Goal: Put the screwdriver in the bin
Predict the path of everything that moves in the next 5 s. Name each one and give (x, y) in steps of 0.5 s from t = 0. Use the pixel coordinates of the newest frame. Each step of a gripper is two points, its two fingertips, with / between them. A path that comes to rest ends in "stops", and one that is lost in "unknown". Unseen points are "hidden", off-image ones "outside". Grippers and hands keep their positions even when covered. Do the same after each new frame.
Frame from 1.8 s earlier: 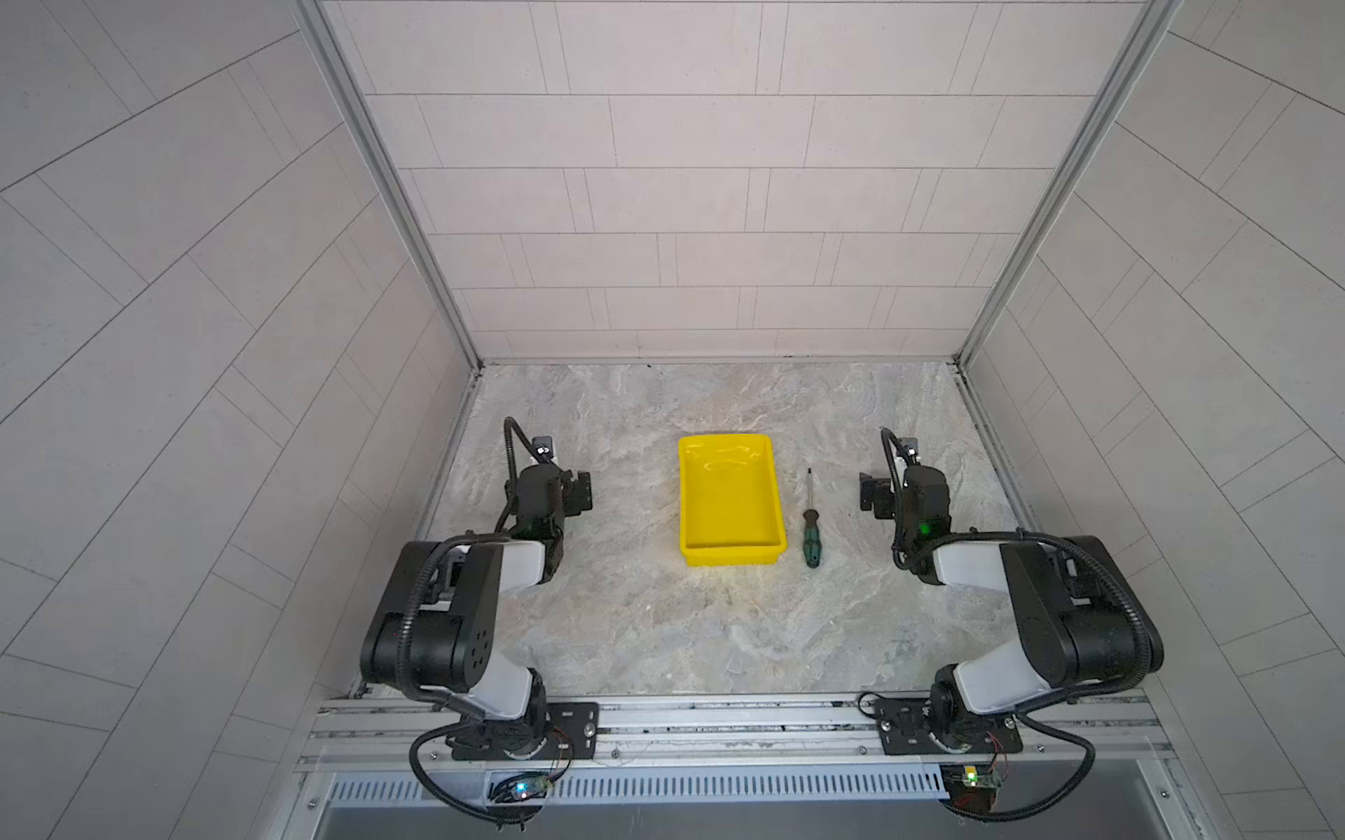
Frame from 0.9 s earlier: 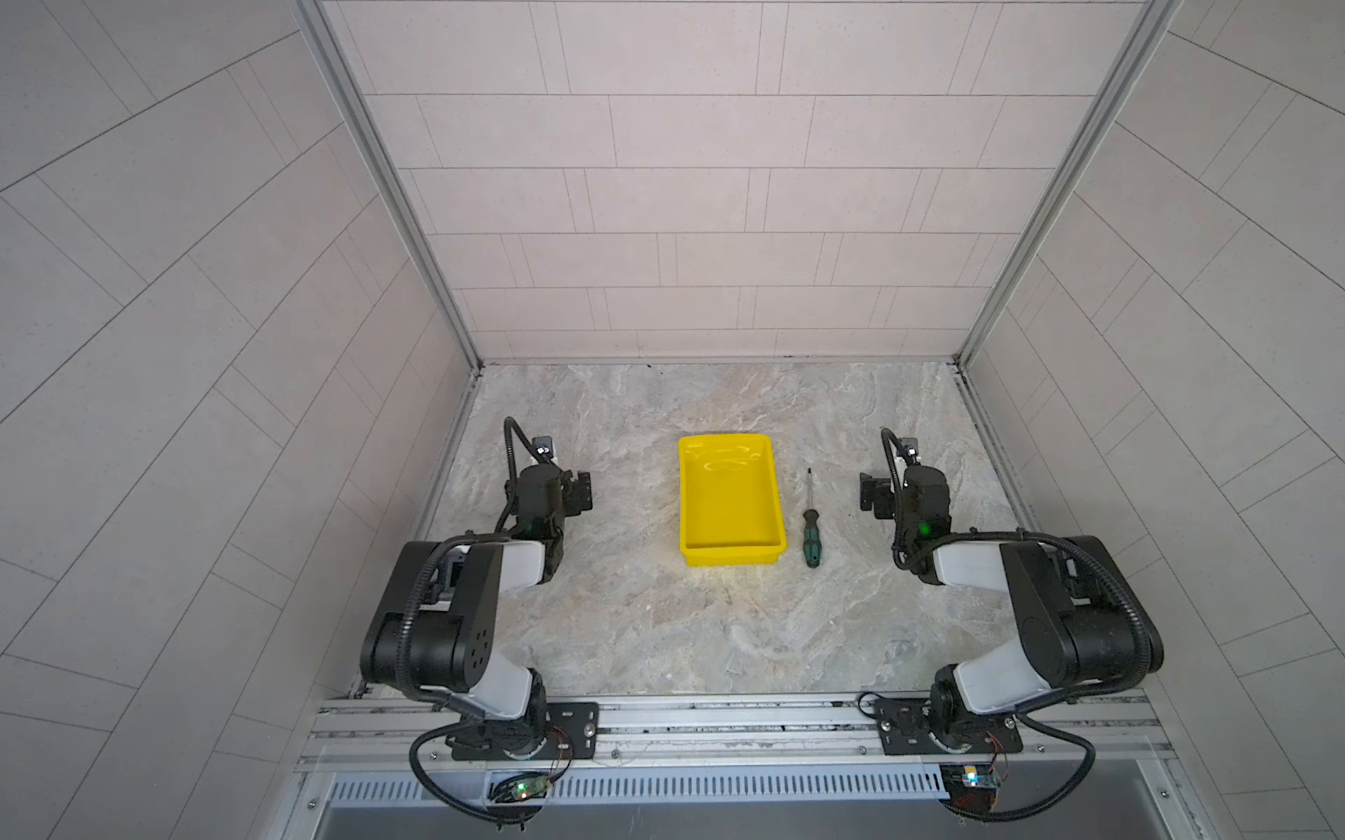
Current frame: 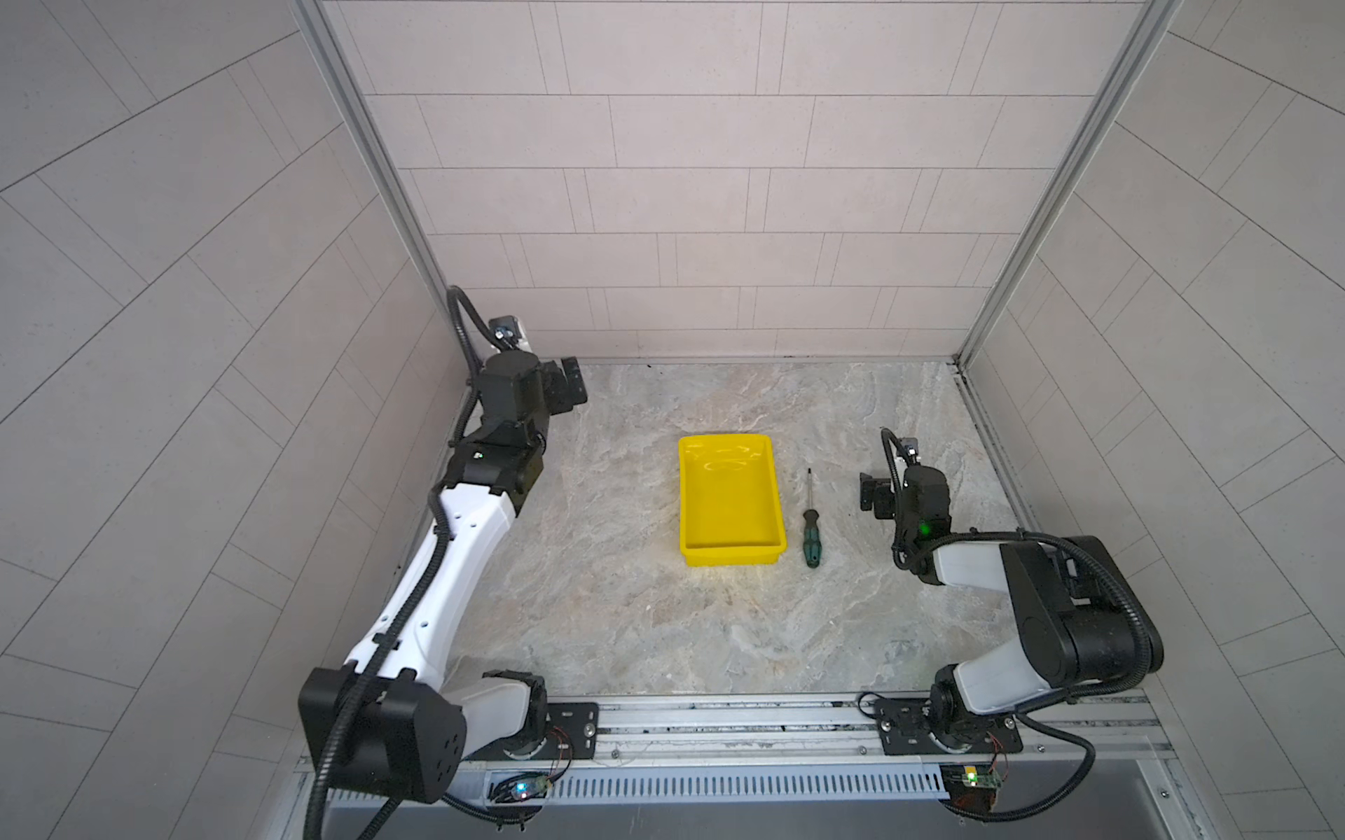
left gripper: (574, 361)/(584, 399) (590, 385)/(594, 425) (600, 396)/(604, 434) (608, 398)/(611, 436) (605, 396)/(609, 434) (598, 394)/(603, 431) (596, 393)/(600, 430) stops
right gripper: (864, 477)/(864, 506) (867, 454)/(867, 484) (883, 421)/(886, 455) (852, 456)/(853, 492) (816, 483)/(816, 515) (803, 492)/(804, 522) (803, 499)/(806, 530) (800, 503)/(806, 535) (797, 503)/(804, 533) (795, 496)/(801, 526) (796, 491)/(803, 520)

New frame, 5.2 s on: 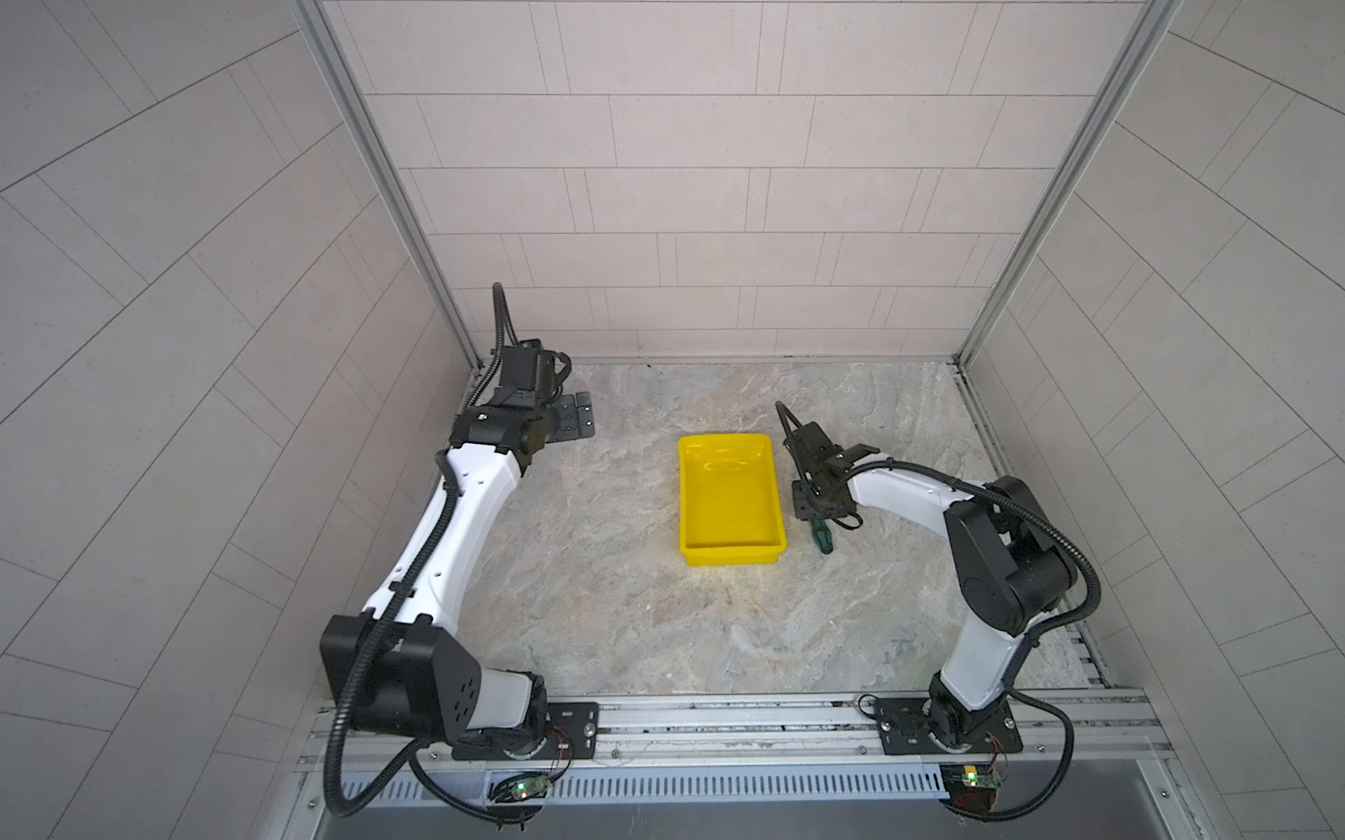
green-handled screwdriver: (811, 510) (815, 510) (813, 512) (815, 506) (821, 508) (826, 496) (824, 515) (819, 514) (816, 514) (824, 509) (812, 478)
right gripper: (797, 489)/(805, 519) (807, 506)/(813, 538) (805, 506)/(811, 535) (807, 502)/(813, 533) (815, 500)/(821, 531) (817, 488)/(822, 521) (814, 507)/(822, 538) (805, 502)/(813, 531) (801, 497)/(810, 523) (810, 494)/(818, 518) (801, 467)/(810, 491)

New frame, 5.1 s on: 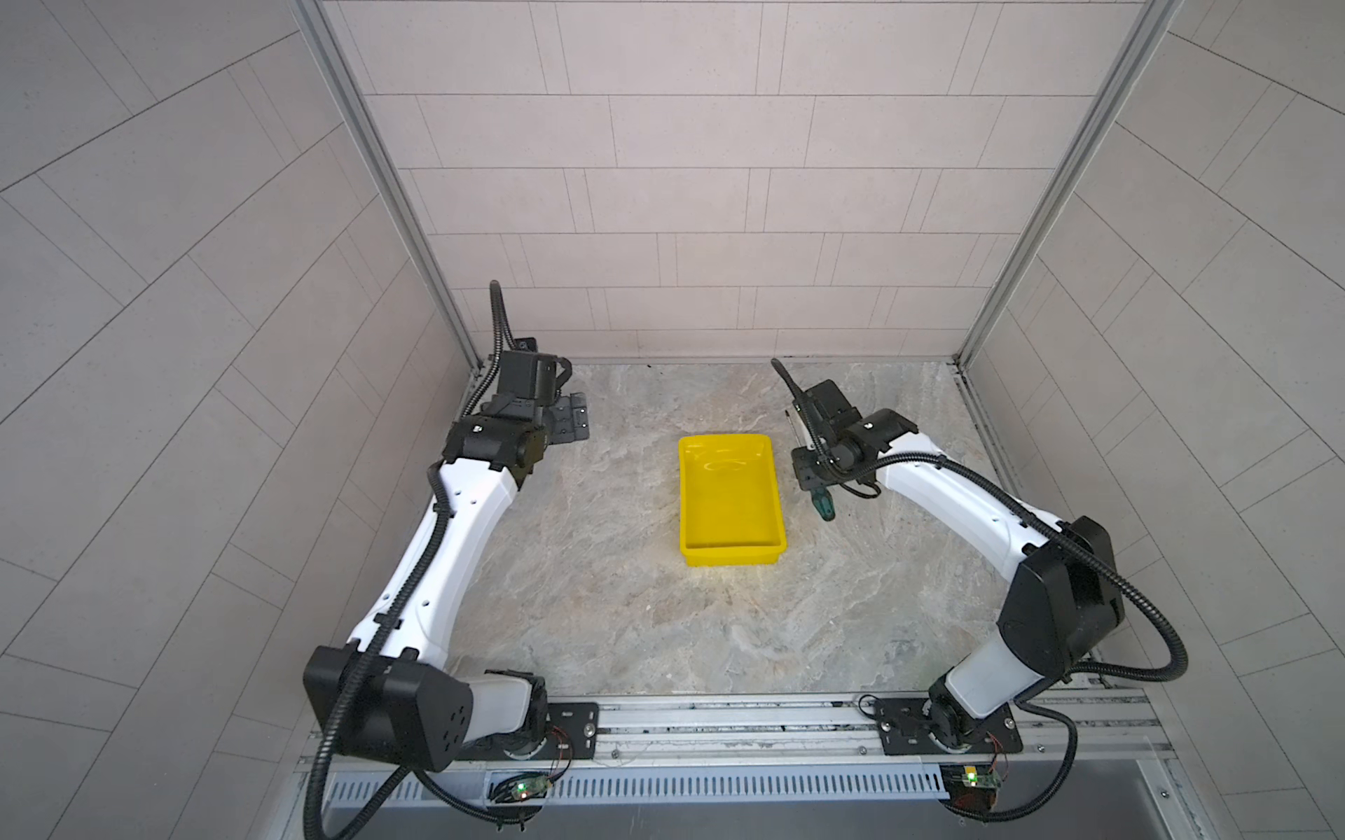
green-handled screwdriver: (809, 470) (736, 489) (730, 502) stops
left gripper: (582, 397)/(584, 437) (582, 397)/(584, 437) (580, 395)/(584, 435) (578, 397)/(582, 437) (583, 399)/(588, 440) (599, 416)/(600, 455) (597, 450)/(597, 486) (583, 485)/(583, 516) (587, 478)/(588, 506) stops
right gripper: (799, 460)/(807, 485) (723, 481)/(736, 502) (715, 492)/(728, 515) (709, 490)/(725, 517) (714, 475)/(729, 502) (780, 439)/(789, 473) (869, 442)/(869, 477) (883, 461)/(883, 494) (878, 474)/(878, 504) (867, 480)/(867, 510) (860, 479)/(862, 508)

